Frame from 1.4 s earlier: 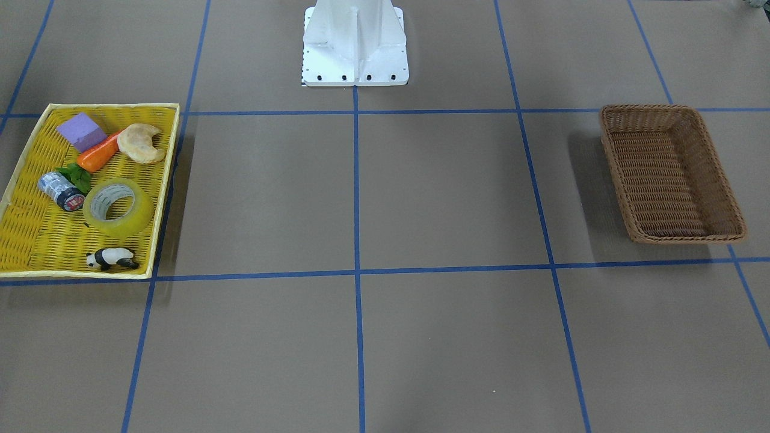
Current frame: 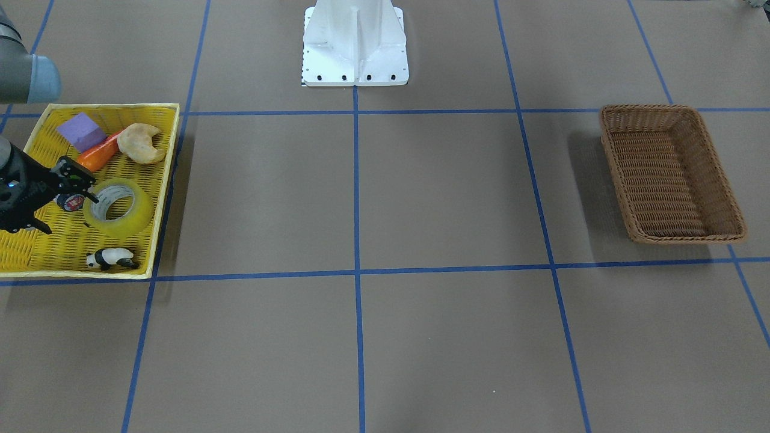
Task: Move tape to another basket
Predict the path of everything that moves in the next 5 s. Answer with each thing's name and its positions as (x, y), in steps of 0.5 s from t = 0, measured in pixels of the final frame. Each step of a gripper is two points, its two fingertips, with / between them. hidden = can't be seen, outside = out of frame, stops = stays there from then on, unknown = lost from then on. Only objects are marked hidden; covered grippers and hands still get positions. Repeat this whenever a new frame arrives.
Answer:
yellow tape roll: (118, 207) (119, 207) (121, 207) (130, 207) (141, 207) (171, 202) (273, 177) (375, 153) (417, 141) (430, 134) (442, 128)
robot's left gripper: outside outside outside outside outside outside outside/(740, 159) (648, 188)/(609, 160) (545, 160)/(514, 125) (491, 137)/(463, 98) (488, 134)/(460, 94)
robot's right gripper: (97, 202)/(53, 231) (113, 208)/(74, 235) (109, 216)/(91, 228) (101, 217)/(91, 224) (88, 214)/(78, 222) (154, 216)/(144, 223) (288, 189)/(278, 195) (373, 161)/(363, 167) (409, 144)/(399, 151) (419, 139)/(409, 146) (423, 136)/(413, 143)

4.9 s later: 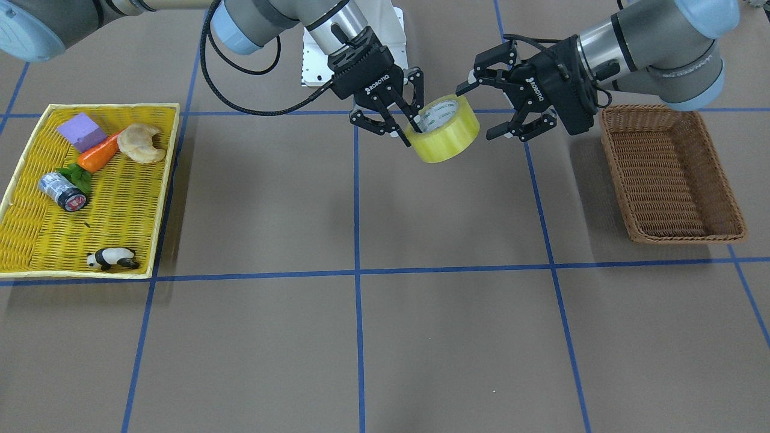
yellow tape roll: (442, 129) (447, 125) (449, 127) (451, 129) (456, 131) (524, 137) (592, 142) (651, 146) (682, 149) (697, 168) (706, 188)
robot's left gripper: (488, 134)/(460, 94) (488, 136)/(460, 97) (481, 134)/(460, 104) (477, 132)/(461, 109) (481, 136)/(465, 114) (513, 146)/(499, 127) (602, 150)/(588, 134) (685, 143)/(675, 131) (709, 147)/(701, 135) (716, 151)/(705, 134) (720, 152)/(706, 132)
robot's right gripper: (422, 138)/(412, 144) (427, 134)/(416, 141) (429, 132)/(419, 139) (441, 115)/(401, 143) (424, 117)/(381, 147) (366, 155)/(321, 183) (317, 184)/(270, 210) (300, 195)/(251, 219) (297, 196)/(249, 220) (295, 197)/(247, 221) (290, 200)/(241, 223)

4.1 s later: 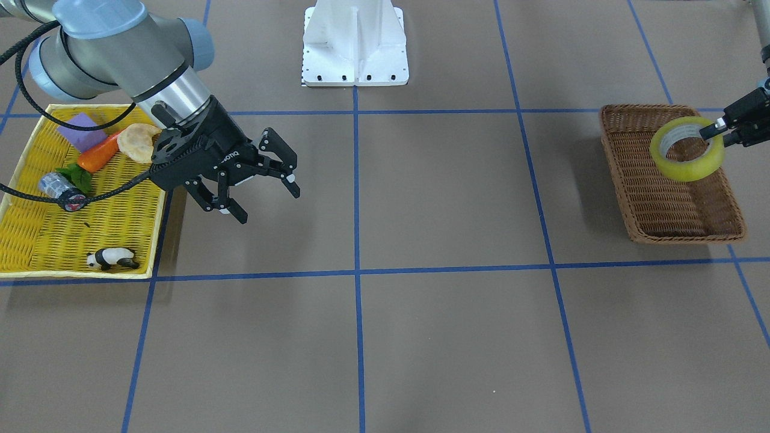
yellow tape roll: (687, 149) (698, 172) (706, 188) stops
robot's left gripper: (709, 148)/(701, 137) (718, 152)/(706, 133) (721, 153)/(707, 132) (757, 171)/(740, 148) outside outside outside outside outside outside outside
robot's right gripper: (297, 196)/(249, 220) (295, 197)/(247, 221) (285, 202)/(236, 225) (214, 234)/(158, 251) (140, 254)/(78, 269) (74, 263)/(8, 275) outside outside outside outside outside

